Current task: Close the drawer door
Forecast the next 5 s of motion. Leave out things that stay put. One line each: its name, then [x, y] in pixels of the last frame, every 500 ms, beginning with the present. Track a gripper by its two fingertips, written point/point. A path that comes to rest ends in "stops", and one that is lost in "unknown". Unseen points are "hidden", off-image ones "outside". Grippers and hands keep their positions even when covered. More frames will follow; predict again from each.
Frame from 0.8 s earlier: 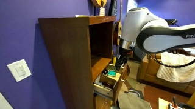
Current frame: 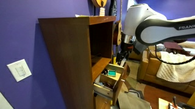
wooden drawer: [109, 81] [109, 81] [109, 81] [109, 81] [109, 81] [109, 81] [109, 81] [108, 81] [104, 80] [100, 78] [97, 77]
gripper: [126, 59]/[119, 64] [128, 54]/[120, 56] [127, 54]/[119, 56] [127, 59]/[119, 62] [127, 66]/[120, 70] [130, 67]/[123, 71] [127, 69]/[124, 71] [125, 70]/[125, 70] [121, 69]/[121, 69] [116, 68]/[116, 68] [112, 68]/[112, 68]

